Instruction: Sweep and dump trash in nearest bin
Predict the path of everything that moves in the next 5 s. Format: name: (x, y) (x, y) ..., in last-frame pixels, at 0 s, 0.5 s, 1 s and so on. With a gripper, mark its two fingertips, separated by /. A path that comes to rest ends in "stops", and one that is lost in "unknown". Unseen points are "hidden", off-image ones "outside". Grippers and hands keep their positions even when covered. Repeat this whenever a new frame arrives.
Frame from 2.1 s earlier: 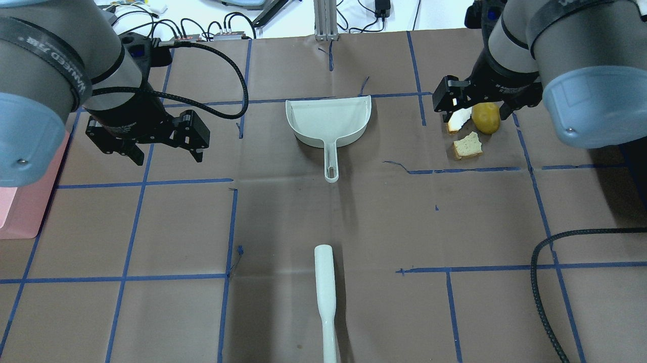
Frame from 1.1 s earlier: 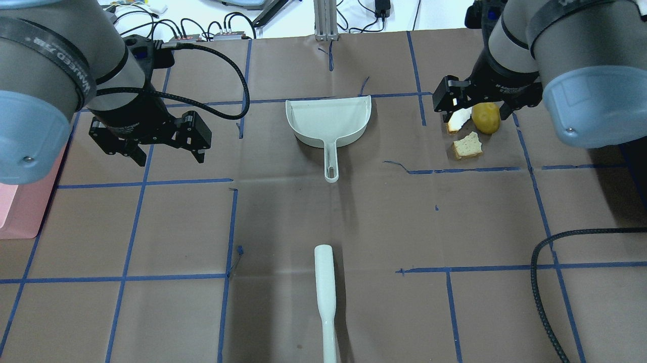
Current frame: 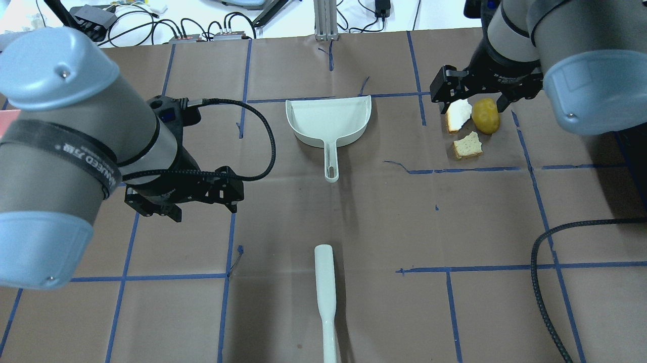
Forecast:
robot's left gripper: (182, 216)/(232, 208) (209, 254)/(256, 250) (263, 281)/(307, 280) (269, 291)/(313, 290) (286, 294)/(328, 298) (287, 298)/(331, 299) (301, 323)/(344, 316) (306, 337)/(349, 332) (306, 347)/(348, 343) (308, 348)/(346, 345) (318, 351)/(344, 349)

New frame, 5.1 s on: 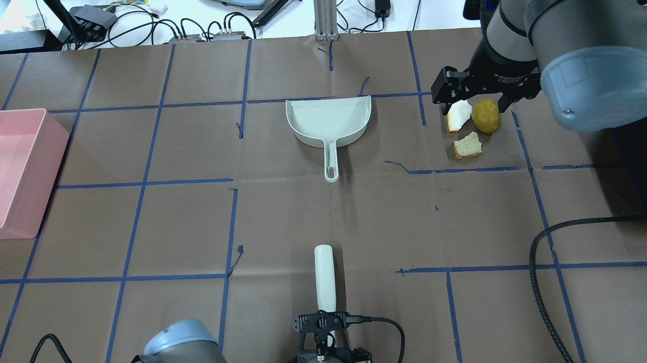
white hand brush: (327, 309) (327, 308) (332, 307) (332, 283) (331, 260) (301, 228) (264, 194) (227, 159) (203, 148) (203, 154) (204, 160)
robot's left gripper: (320, 352)/(345, 350) (323, 355)/(345, 353) (329, 354)/(342, 352) (334, 340)/(347, 339) (323, 304)/(336, 304) (294, 270)/(308, 270) (256, 235)/(269, 234) (212, 193)/(225, 192) (187, 182)/(200, 181) (186, 186)/(199, 185) (188, 193)/(201, 193)
robot's right gripper: (445, 111)/(497, 109) (445, 111)/(497, 109) (445, 111)/(497, 109) (445, 111)/(497, 109) (445, 111)/(497, 109) (445, 111)/(497, 109) (443, 111)/(495, 110) (439, 113)/(491, 112) (411, 110)/(460, 106) (377, 114)/(423, 109) (338, 130)/(381, 125)

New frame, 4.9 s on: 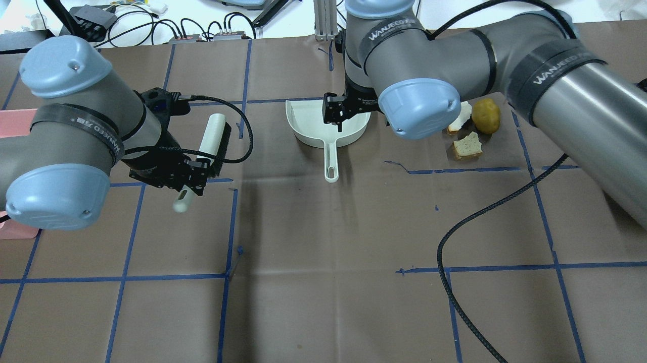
white hand brush: (204, 159) (206, 168) (205, 176) (199, 179) stops
pale green dustpan: (329, 125) (329, 125) (329, 125) (329, 125) (329, 125) (328, 124) (328, 121) (328, 118) (330, 114) (355, 106) (380, 98)
robot's left gripper: (188, 191)/(200, 191) (188, 201)/(200, 201) (186, 208)/(199, 207) stops
robot's right gripper: (342, 128)/(385, 123) (316, 139)/(357, 133) (306, 151)/(345, 146) (308, 158)/(345, 155) (310, 163)/(346, 160) (311, 162)/(347, 160) (315, 162)/(344, 160) (324, 160)/(336, 159) (325, 151)/(338, 150) (336, 141)/(350, 140) (373, 131)/(388, 129)

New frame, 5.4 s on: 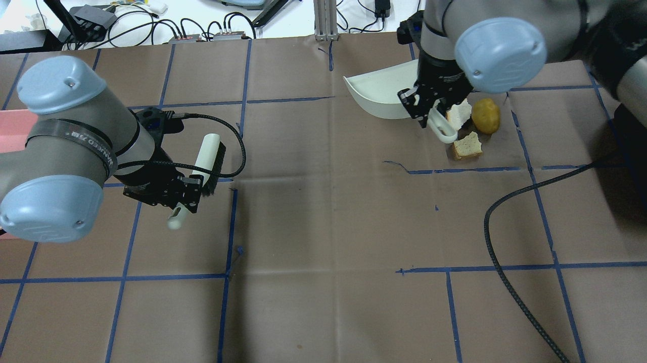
white hand brush: (200, 178) (204, 177) (241, 169) (300, 153) (364, 136) (395, 133) (426, 131) (449, 134) (472, 138) (491, 141) (506, 145)
pale green dustpan: (398, 93) (466, 89) (534, 93) (567, 102) (585, 111) (572, 109) (560, 108) (552, 113) (543, 117) (537, 119) (534, 119)
white bread piece with crust: (458, 115) (458, 115) (458, 115) (458, 115) (458, 115) hidden hidden hidden (458, 114) (464, 112) (476, 108)
yellow potato: (486, 116) (486, 116) (486, 116) (486, 116) (486, 116) (486, 116) (486, 116) (488, 115) (489, 113) (495, 111) (507, 109)
robot's left gripper: (182, 210)/(195, 209) (185, 209)/(198, 208) (215, 202)/(227, 202) (288, 185)/(301, 187) (352, 167)/(364, 167) (397, 157)/(409, 157) (421, 157)/(433, 156) (437, 168)/(448, 168) (448, 179)/(459, 178) (468, 181)/(479, 179) (494, 176)/(506, 173)
robot's right gripper: (425, 125)/(440, 120) (510, 116)/(522, 107) (608, 112)/(615, 100) outside outside (646, 100)/(640, 88) (631, 93)/(626, 81) (612, 101)/(608, 90) (600, 109)/(596, 98) (594, 109)/(589, 99) (590, 109)/(586, 99)

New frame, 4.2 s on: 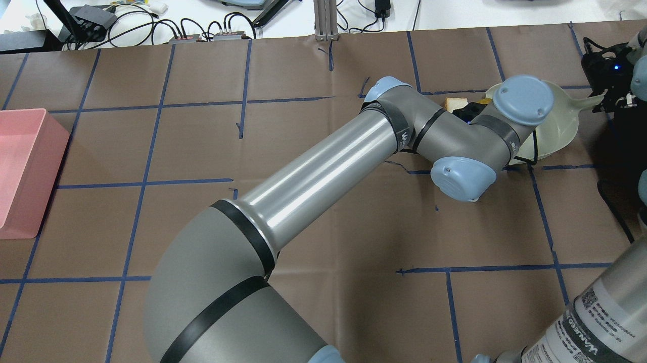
white hand brush: (483, 139) (498, 143) (514, 147) (534, 151) (560, 154) (547, 150) (521, 143) (497, 136) (479, 130) (482, 130) (504, 135)
white bread piece with crust: (458, 114) (470, 110) (482, 107) (490, 106) (494, 107) hidden hidden hidden hidden hidden hidden
yellow potato: (489, 113) (501, 110) (512, 107) (521, 107) (526, 110) hidden hidden hidden (528, 112) hidden hidden
robot's left gripper: (454, 183)/(465, 181) (482, 177)/(493, 174) (505, 177)/(517, 175) (539, 188)/(551, 185) (569, 192)/(583, 189) (560, 190)/(574, 187) (529, 190)/(542, 187) (493, 168)/(506, 165) (473, 157)/(485, 155) (473, 163)/(484, 162) (497, 173)/(509, 171)

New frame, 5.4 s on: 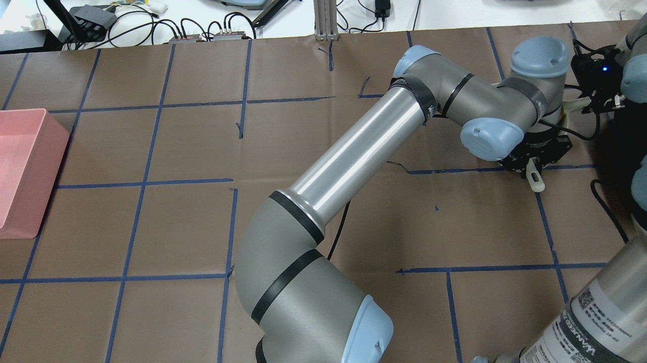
white hand brush: (521, 139) (520, 138) (506, 139) (479, 132) (434, 147) (387, 189) (353, 216) (342, 248) (334, 277) (327, 296) (332, 298)
pale green dustpan: (527, 120) (526, 120) (524, 120) (518, 120) (514, 119) (515, 116) (524, 110) (544, 104) (581, 107) (619, 113) (646, 123)
white bread piece with crust: hidden hidden hidden hidden (497, 114) (499, 111) (507, 106) (524, 101) (563, 102) (607, 108) (639, 118)
small bread chunk: hidden hidden hidden hidden (514, 141) (515, 138) (523, 134) (542, 131) (585, 135) (619, 139) hidden
yellow potato: hidden hidden hidden (533, 114) (527, 112) (529, 109) (538, 104) (558, 98) (600, 98) (632, 99) hidden
robot's left gripper: (521, 175)/(533, 173) (522, 174)/(535, 172) (502, 178)/(515, 177) (478, 174)/(492, 173) (426, 193)/(439, 192) (382, 238)/(396, 237) (344, 262)/(358, 262) (336, 292)/(350, 291) (326, 328)/(339, 328) (318, 342)/(332, 342) (330, 343)/(343, 343)
robot's right gripper: (586, 111)/(582, 101) (585, 112)/(581, 102) (585, 112)/(580, 101) (579, 111)/(575, 101) (572, 111)/(568, 101) (576, 108)/(572, 97) (588, 102)/(584, 91) (614, 95)/(609, 84) outside outside outside

